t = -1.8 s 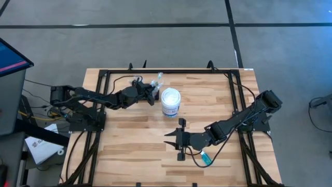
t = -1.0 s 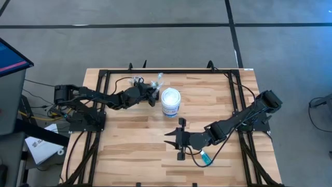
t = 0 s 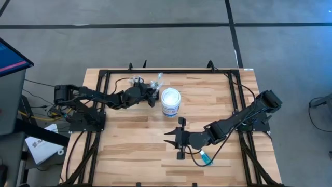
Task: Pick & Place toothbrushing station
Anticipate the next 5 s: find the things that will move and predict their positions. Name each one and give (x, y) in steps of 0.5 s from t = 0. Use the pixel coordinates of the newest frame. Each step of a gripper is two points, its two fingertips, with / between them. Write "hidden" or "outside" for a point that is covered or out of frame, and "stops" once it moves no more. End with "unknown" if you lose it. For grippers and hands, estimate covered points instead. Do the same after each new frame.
robot's left gripper: (154, 89)/(155, 89) (154, 87)/(156, 89) (154, 85)/(156, 87) (154, 84)/(156, 87) (152, 82)/(155, 85) (156, 97)/(157, 100) (157, 111)/(158, 114) stops
robot's right gripper: (164, 140)/(165, 135) (165, 140)/(165, 134) (165, 140)/(165, 134) (165, 140)/(165, 134) (165, 140)/(166, 135) (180, 146)/(181, 142) (198, 155)/(200, 151) (206, 162)/(208, 159) stops

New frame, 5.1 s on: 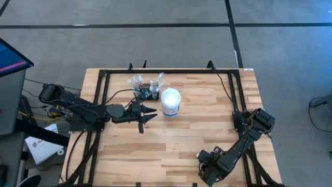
small teal mouthwash bottle: (204, 161) (204, 161) (203, 159) (203, 158) hidden hidden hidden hidden hidden (183, 146) (170, 139)
robot's left gripper: (157, 111)/(157, 114) (157, 110)/(157, 114) (157, 111)/(157, 114) (157, 111)/(157, 114) (157, 111)/(157, 114) (157, 111)/(157, 114) (156, 110)/(157, 114) (156, 110)/(157, 114) (156, 110)/(157, 114) (157, 114)/(157, 118) (156, 122)/(155, 127)
robot's right gripper: (205, 164)/(208, 158) (205, 163)/(208, 159) (205, 162)/(208, 157) (201, 163)/(205, 156) (201, 161)/(204, 155) (200, 162)/(203, 155) (199, 160)/(202, 154) (199, 159)/(201, 154) (195, 153)/(197, 150) (180, 145)/(182, 141) (169, 139)/(171, 135)

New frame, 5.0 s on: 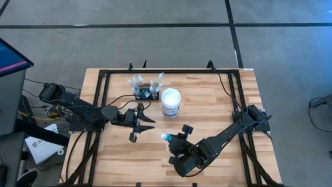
small teal mouthwash bottle: (170, 139) (160, 138) (158, 139) (156, 138) (154, 137) (154, 138) (155, 137) (156, 136) (155, 127) (153, 114) (150, 105)
robot's left gripper: (156, 122)/(155, 127) (152, 131)/(151, 136) (153, 133)/(150, 140) (153, 134)/(148, 144) (153, 134)/(149, 144) (152, 135)/(149, 142) (151, 136)/(150, 140) (153, 135)/(151, 139) (157, 126)/(156, 130) (155, 112)/(155, 115) (148, 100)/(150, 103)
robot's right gripper: (169, 139)/(171, 135) (158, 138)/(160, 134) (157, 139)/(158, 134) (155, 139)/(157, 135) (153, 138)/(154, 133) (152, 138)/(154, 134) (152, 139)/(153, 133) (156, 141)/(158, 131) (168, 140)/(170, 131) (173, 142)/(175, 134) (177, 141)/(180, 134)

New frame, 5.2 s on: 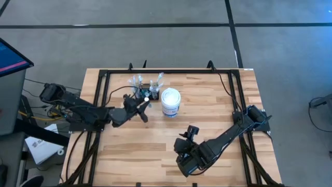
small teal mouthwash bottle: (148, 103) (146, 95) (146, 92) (146, 90) stops
robot's left gripper: (148, 98)/(150, 100) (145, 90)/(147, 91) (144, 86)/(146, 87) (144, 84)/(146, 85) stops

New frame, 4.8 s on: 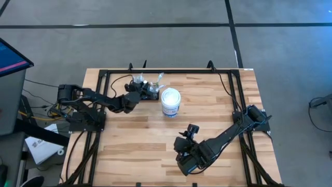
robot's left gripper: (145, 83)/(148, 84) (146, 85)/(149, 86) (146, 85)/(149, 86) (146, 83)/(149, 85) (146, 82)/(150, 84) (147, 86)/(151, 89) (151, 103)/(153, 108) (144, 108)/(146, 113) (142, 109)/(143, 114) (142, 109)/(143, 114) (145, 109)/(146, 113)
robot's right gripper: (177, 139)/(179, 133) (177, 139)/(179, 133) (177, 139)/(179, 133) (177, 139)/(179, 133) (177, 138)/(180, 132) (175, 137)/(178, 131) (178, 135)/(181, 130) (194, 128)/(196, 125) (211, 123)/(213, 120) (218, 117)/(219, 114) (212, 132)/(212, 130)

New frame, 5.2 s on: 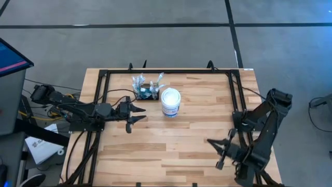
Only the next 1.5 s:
robot's left gripper: (146, 110)/(146, 115) (146, 112)/(146, 117) (134, 112)/(133, 117) (134, 113)/(133, 118)
robot's right gripper: (208, 139)/(208, 139) (190, 145)/(190, 145) (196, 128)/(196, 128) (213, 112)/(213, 112)

